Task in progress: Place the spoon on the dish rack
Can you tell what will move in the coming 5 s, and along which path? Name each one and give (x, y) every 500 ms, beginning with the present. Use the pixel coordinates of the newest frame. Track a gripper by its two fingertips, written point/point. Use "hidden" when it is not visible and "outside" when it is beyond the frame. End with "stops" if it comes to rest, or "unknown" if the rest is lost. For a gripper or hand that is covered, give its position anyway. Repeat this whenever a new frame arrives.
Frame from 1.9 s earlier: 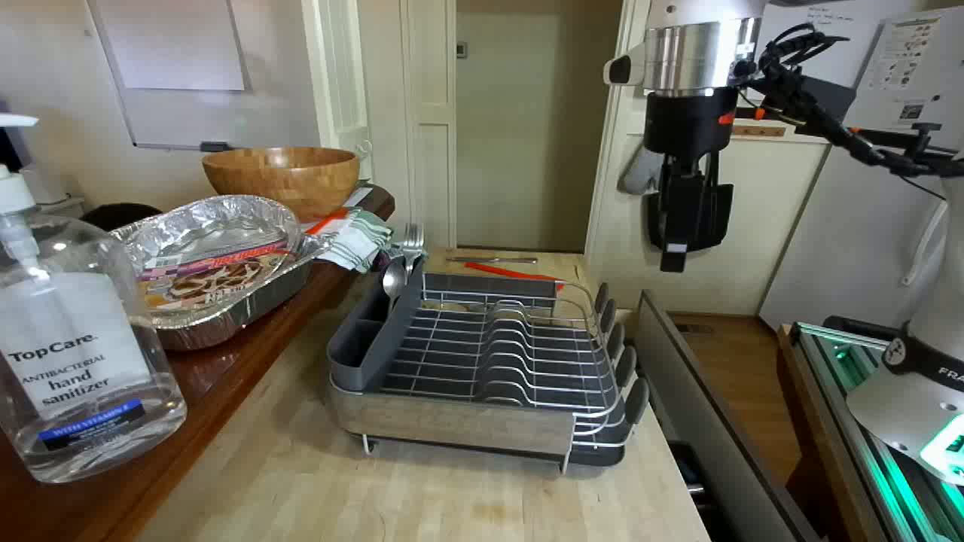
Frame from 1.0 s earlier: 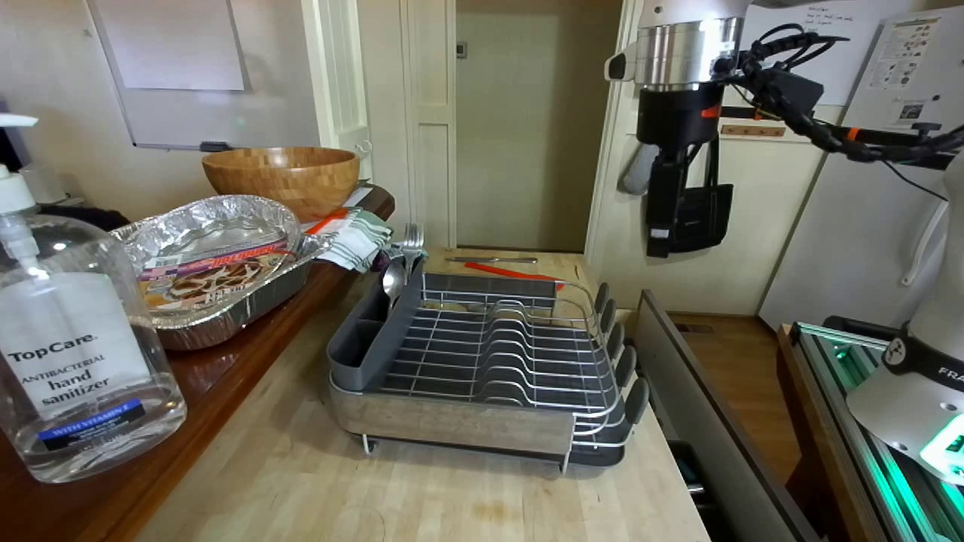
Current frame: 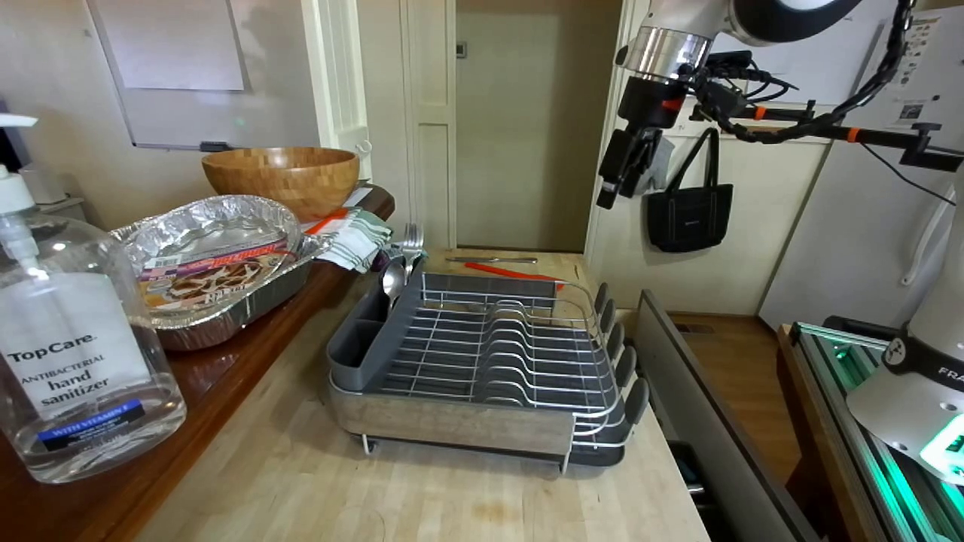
gripper: (624, 197)/(604, 208) (623, 195)/(603, 207) (604, 183)/(577, 187) (577, 192)/(549, 197) (572, 193)/(544, 197) (566, 190)/(536, 193) (544, 205)/(514, 209) (527, 225)/(497, 233) (527, 223)/(497, 230) (513, 246)/(487, 257) (507, 259)/(480, 269)

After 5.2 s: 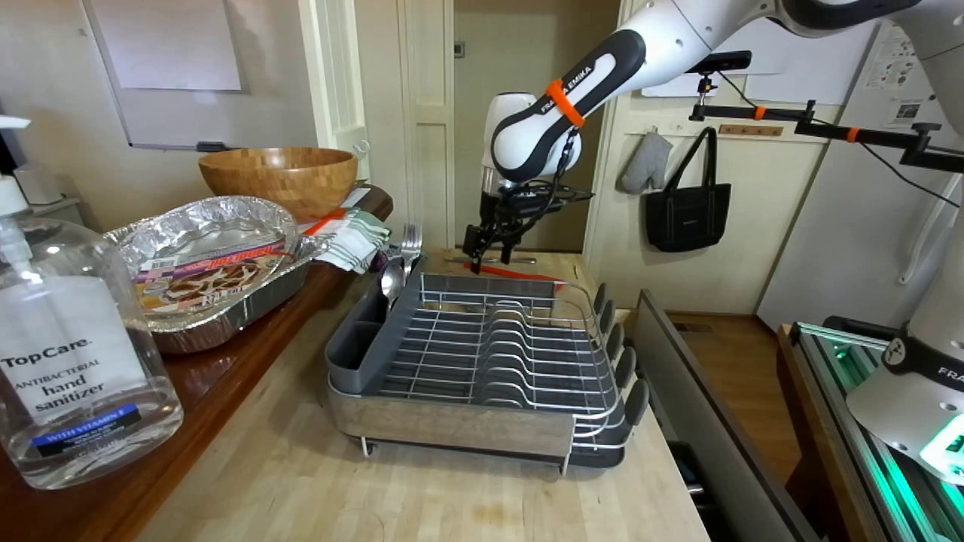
metal spoon: (465, 309) (465, 309) (465, 309) (465, 309) (465, 309) (465, 308) (468, 304) (485, 278) (501, 245) (507, 210) (493, 186)
gripper: (504, 264)/(477, 273) (489, 274)/(462, 283) (476, 281)/(450, 288) (469, 293)/(454, 298) (471, 293)/(448, 300) (459, 298)/(452, 301) (465, 298)/(462, 300) (483, 273)/(481, 275) (495, 243)/(493, 246) (501, 210)/(502, 214) (486, 180)/(488, 185)

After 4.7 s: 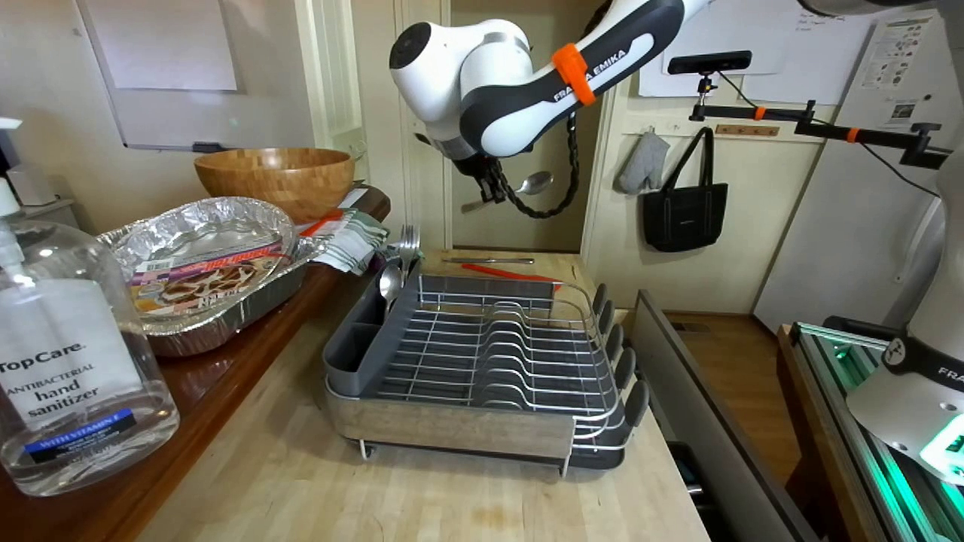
metal spoon: (508, 193) (480, 180) (451, 183) (434, 184) (424, 187) (417, 193) (409, 206) (398, 228) (387, 248) (379, 260) hidden
gripper: (499, 194)/(500, 198) (474, 175)/(476, 180) (448, 180)/(452, 184) (431, 182)/(436, 185) (417, 188)/(423, 191) (412, 197)/(418, 200) (402, 211)/(408, 213) (391, 233)/(398, 235) (377, 250)/(384, 251) (368, 256)/(375, 257) (365, 263)/(373, 264)

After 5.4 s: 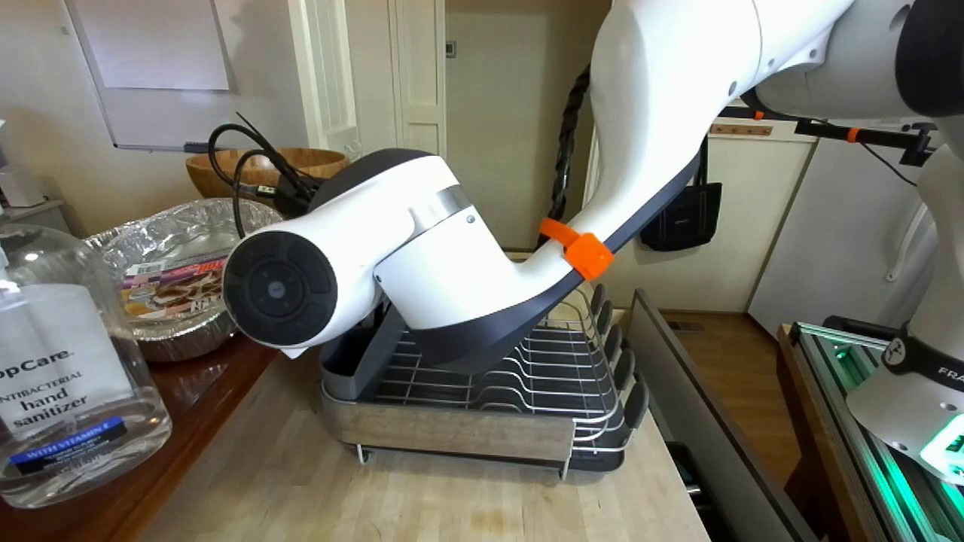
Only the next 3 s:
gripper: (367, 271)/(374, 271) (366, 279)/(374, 280) (355, 277)/(382, 280) (339, 254)/(397, 273) (370, 215)/(418, 249) (413, 186)/(446, 220) (443, 205)/(459, 233)

